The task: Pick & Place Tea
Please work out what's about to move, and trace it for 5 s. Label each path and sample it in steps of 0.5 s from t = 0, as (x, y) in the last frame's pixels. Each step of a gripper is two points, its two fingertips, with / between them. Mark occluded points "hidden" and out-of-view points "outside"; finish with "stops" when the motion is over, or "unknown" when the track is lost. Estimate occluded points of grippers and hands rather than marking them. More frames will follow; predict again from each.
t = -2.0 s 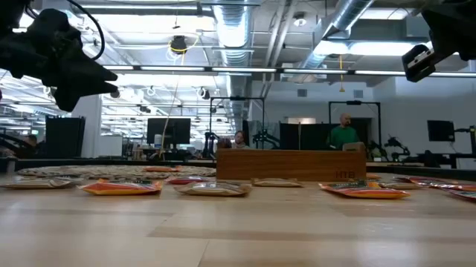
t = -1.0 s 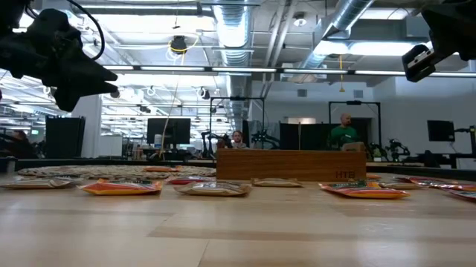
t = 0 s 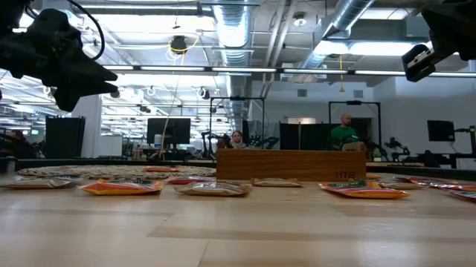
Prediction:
robot's right gripper: (424, 14)/(424, 14) (408, 7)/(408, 7) (382, 29)/(382, 29) (369, 66)/(369, 66) (352, 111)/(352, 111) (351, 143)/(351, 145) (358, 167)/(359, 168) (354, 169)/(355, 169) (352, 170)/(354, 169) (363, 178)/(365, 177) (366, 180)/(368, 180)

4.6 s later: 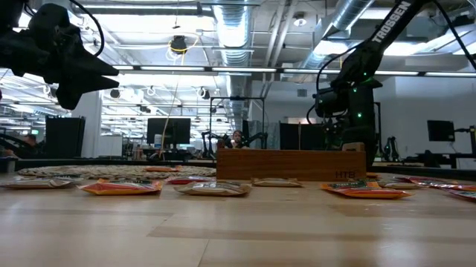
orange tea packet: (364, 175) (364, 175) (364, 174) (359, 168) (353, 152) (338, 121) (321, 92) (319, 110) (325, 131) (328, 140) (327, 146)
robot's right gripper: (364, 179)/(366, 178) (366, 180)/(368, 180) (367, 180)/(367, 180) (356, 166)/(356, 166) (356, 145)/(356, 145) (339, 107)/(339, 107) (327, 74)/(327, 74) (323, 94)/(323, 94) (332, 121)/(332, 121) (326, 123)/(326, 123) (323, 125)/(323, 125)

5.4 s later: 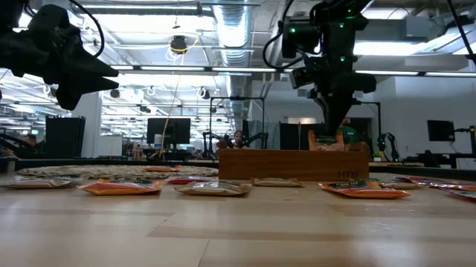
robot's right gripper: (330, 136)/(330, 136) (330, 136)/(330, 136) (328, 136)/(326, 136) (367, 114)/(362, 116) (429, 133)/(422, 137) (442, 161)/(434, 163) (421, 156)/(416, 158) (451, 169)/(444, 169) (443, 173)/(436, 174) (433, 171)/(428, 173) (447, 192)/(441, 191)

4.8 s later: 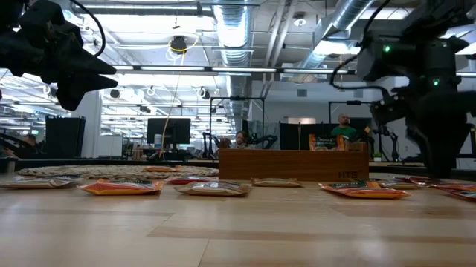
orange tea packet: (446, 185) (447, 185) (447, 184) (444, 175) (425, 136) (380, 101) (342, 118) (329, 123) (329, 136) (329, 139) (328, 141)
robot's right gripper: (441, 181)/(436, 182) (444, 189)/(440, 189) (442, 183)/(442, 183) (453, 179)/(453, 179) (426, 108)/(426, 108) (371, 77)/(371, 77) (341, 105)/(341, 105) (332, 105)/(332, 105) (331, 124)/(331, 124) stops

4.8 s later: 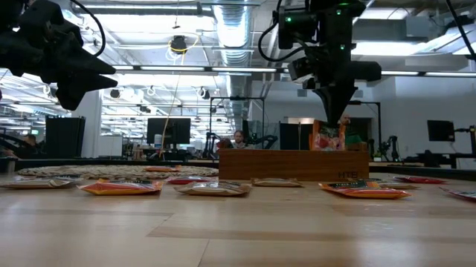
orange tea packet: (328, 141) (328, 142) (328, 147) (326, 154) stops
orange tea packet: (364, 191) (364, 191) (364, 191) (364, 191) (364, 191) (364, 191) (364, 191) (364, 190) (364, 188) (364, 187) (365, 180)
robot's right gripper: (332, 126)/(332, 126) (333, 127)/(333, 127) (333, 127)/(332, 127) (337, 122)/(332, 123) (355, 97)/(344, 103) (350, 83)/(338, 91) (349, 109)/(341, 116) (347, 167)/(340, 170) (345, 182)/(338, 183) (351, 195)/(347, 195) (338, 183)/(338, 183)

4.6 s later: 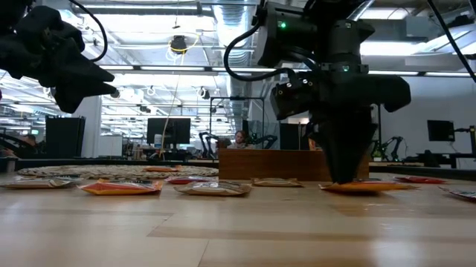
orange tea packet: (364, 187) (365, 179) (366, 171) (373, 126) (341, 103) (340, 126) (340, 135) (333, 137) (331, 142) (329, 148) (328, 150)
robot's right gripper: (350, 195)/(348, 195) (340, 183)/(340, 183) (346, 142)/(345, 142) (358, 105)/(358, 105) (335, 86)/(335, 86) (330, 110)/(330, 110) (329, 120)/(329, 120) (327, 121)/(327, 121) (320, 122)/(320, 122) (324, 133)/(324, 133) (323, 133)/(323, 133)

